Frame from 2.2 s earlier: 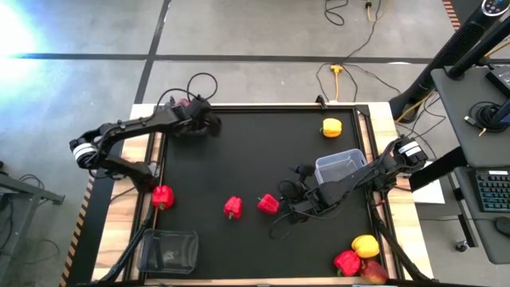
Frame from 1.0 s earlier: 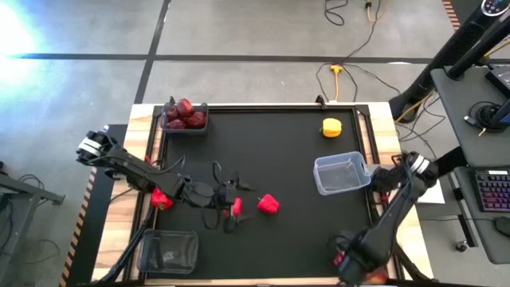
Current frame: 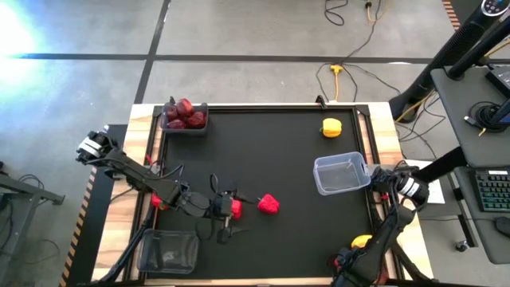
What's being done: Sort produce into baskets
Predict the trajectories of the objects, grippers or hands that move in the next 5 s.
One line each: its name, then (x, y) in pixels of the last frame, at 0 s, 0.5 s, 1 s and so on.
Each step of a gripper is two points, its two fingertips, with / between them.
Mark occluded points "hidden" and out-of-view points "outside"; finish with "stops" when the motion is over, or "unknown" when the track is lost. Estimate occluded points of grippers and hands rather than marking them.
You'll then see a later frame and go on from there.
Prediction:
red apple: (375, 273) hidden (325, 246) (286, 196) (260, 165) (260, 171) stops
large red bell pepper: (346, 262) (343, 261) (312, 234) (300, 216) (292, 205) stops
left gripper: (255, 203)/(249, 230) (255, 203)/(249, 230) (251, 202)/(245, 227) (241, 193)/(235, 220) (232, 190)/(228, 216) (232, 188)/(230, 214) (239, 191)/(234, 217) (248, 194)/(241, 218) (252, 180)/(248, 205) (256, 163)/(256, 187) (260, 161)/(260, 183)
right gripper: (343, 254)/(368, 280) (341, 253)/(361, 277) (314, 230)/(324, 254) (281, 185)/(286, 205) (259, 157)/(262, 175) (260, 162)/(263, 181) (261, 163)/(265, 185) (266, 170)/(268, 196) (272, 191)/(270, 217) (273, 206)/(268, 232) (273, 206)/(268, 232)

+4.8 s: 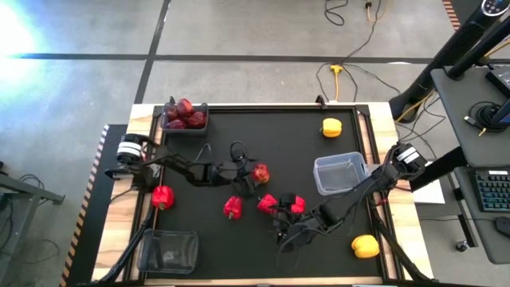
red apple: (260, 173) (259, 170) (227, 134) (194, 114) hidden (189, 120) stops
left gripper: (260, 162)/(260, 185) (261, 160)/(261, 180) (223, 126)/(233, 142) (187, 109)/(199, 123) (184, 111)/(198, 127) (196, 121)/(210, 138) (217, 158)/(220, 180) (221, 175)/(219, 199) (221, 173)/(219, 197) (220, 170)/(220, 194) (218, 165)/(221, 188)
right gripper: (273, 206)/(268, 232) (273, 206)/(268, 232) (273, 206)/(268, 231) (273, 204)/(268, 228) (273, 203)/(268, 228) (272, 202)/(267, 226) (268, 196)/(264, 220) (267, 193)/(265, 215) (279, 187)/(277, 205) (316, 163)/(314, 181) (326, 165)/(324, 184)

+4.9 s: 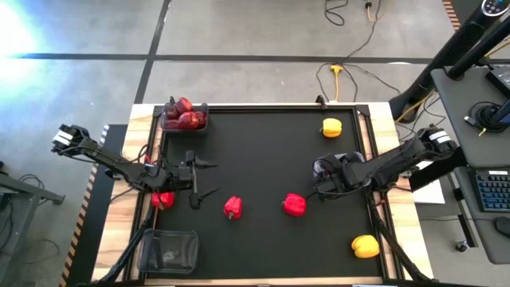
large red bell pepper: (294, 205) (294, 205) (294, 205) (294, 205) (295, 205) (308, 194) (331, 176) hidden hidden hidden (338, 169)
right gripper: (328, 163)/(326, 182) (318, 173)/(316, 194) (308, 183)/(305, 207) (294, 192)/(292, 218) (294, 194)/(291, 217) (307, 184)/(305, 206) (329, 167)/(327, 188) (336, 159)/(335, 180) (335, 158)/(334, 179) (307, 171)/(307, 198) (259, 203)/(261, 228)

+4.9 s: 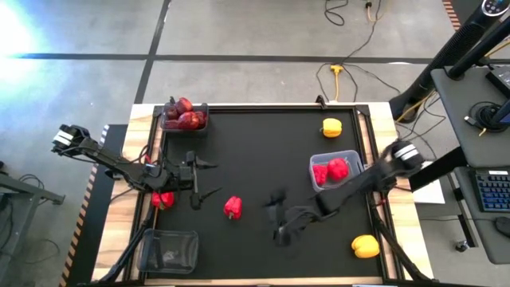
right gripper: (265, 205)/(266, 230) (234, 196)/(242, 222) (226, 196)/(244, 212) (222, 203)/(243, 210) (228, 202)/(246, 210) (265, 187)/(277, 199) (301, 173)/(308, 188) (338, 159)/(339, 176) (339, 156)/(340, 175) (340, 154)/(342, 173) (336, 152)/(337, 174)

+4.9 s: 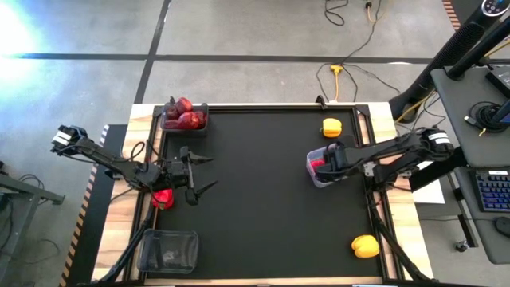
large red bell pepper: (163, 197) (163, 197) (163, 197) (163, 197) hidden (163, 196) (164, 191) (165, 190) (166, 190) (176, 191) (205, 194)
left gripper: (214, 159)/(218, 181) (217, 164)/(218, 186) (218, 169)/(219, 191) (184, 185)/(180, 209) (178, 193)/(177, 215) (153, 191)/(175, 200) (155, 186)/(175, 195) (156, 185)/(176, 195) (156, 184)/(176, 195) (167, 184)/(184, 198) (199, 184)/(209, 204)
right gripper: (341, 151)/(343, 172) (317, 156)/(313, 179) (296, 159)/(287, 184) (292, 161)/(283, 187) (291, 171)/(282, 196) (289, 167)/(280, 194) (286, 166)/(277, 192) (285, 165)/(276, 191) (283, 163)/(275, 189) (282, 163)/(274, 188) (284, 170)/(276, 195)

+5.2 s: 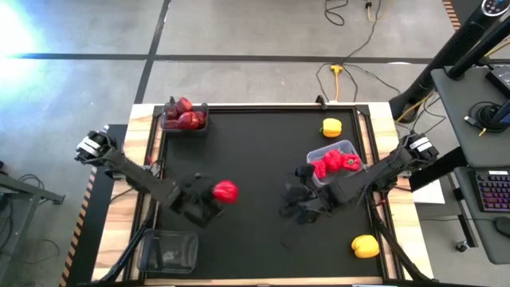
large red bell pepper: (225, 192) (267, 183) (278, 187) (279, 187) (277, 187) (277, 187) hidden hidden hidden (332, 170) (332, 170)
left gripper: (221, 183)/(226, 203) (266, 173)/(265, 193) (275, 177)/(273, 199) (256, 177)/(254, 205) (237, 180)/(234, 206) stops
right gripper: (288, 184)/(280, 209) (302, 197)/(294, 220) (295, 195)/(287, 217) (281, 179)/(279, 203) (274, 177)/(277, 199) (288, 173)/(291, 193) (324, 160)/(325, 181) (329, 159)/(331, 182) (327, 153)/(329, 179) (323, 135)/(328, 153) (323, 125)/(337, 135)

